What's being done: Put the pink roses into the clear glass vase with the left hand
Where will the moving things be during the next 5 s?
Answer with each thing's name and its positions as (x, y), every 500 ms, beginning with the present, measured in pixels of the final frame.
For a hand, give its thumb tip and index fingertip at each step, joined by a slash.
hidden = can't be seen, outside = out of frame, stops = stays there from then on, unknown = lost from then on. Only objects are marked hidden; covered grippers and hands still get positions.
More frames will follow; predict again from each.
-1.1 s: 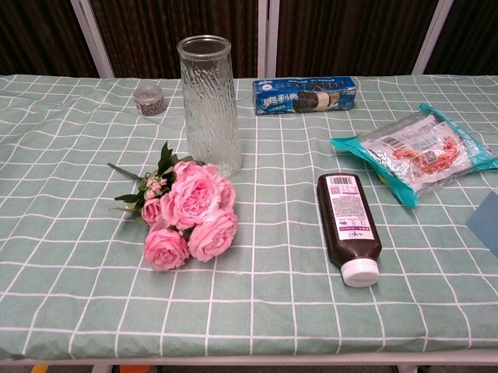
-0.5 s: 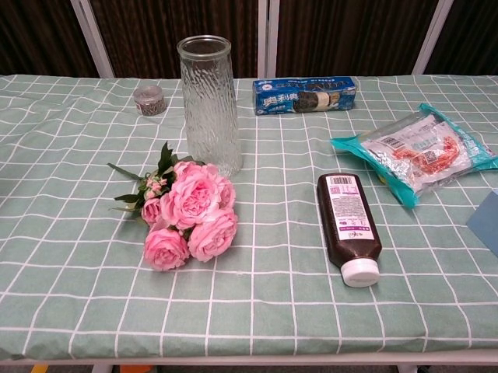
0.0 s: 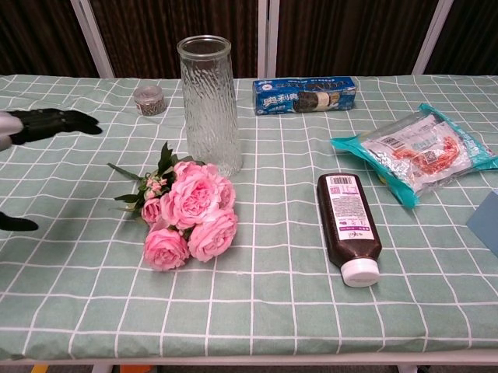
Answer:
pink rose bouquet: (184, 208) (184, 208) (185, 208) (189, 215) (186, 218) (159, 193) (66, 60) hidden (115, 16) (186, 11) (193, 15)
left robot hand: (37, 227)/(101, 131) (113, 237)/(184, 152) (135, 246)/(204, 167) (149, 243)/(217, 171) (154, 237)/(204, 180) (135, 210)/(173, 166) outside outside outside outside outside

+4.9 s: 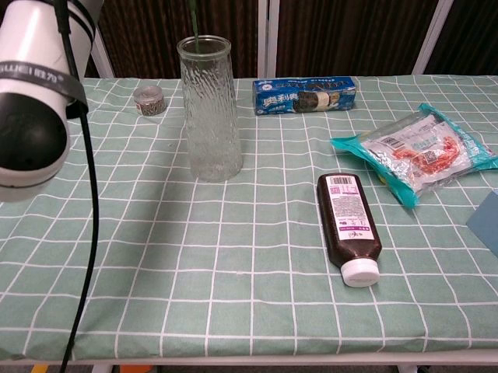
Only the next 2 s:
pink rose bouquet: (194, 14) (191, 20) (209, 31) stops
left robot hand: outside (160, 2)/(187, 0) (124, 2)/(105, 0) outside outside

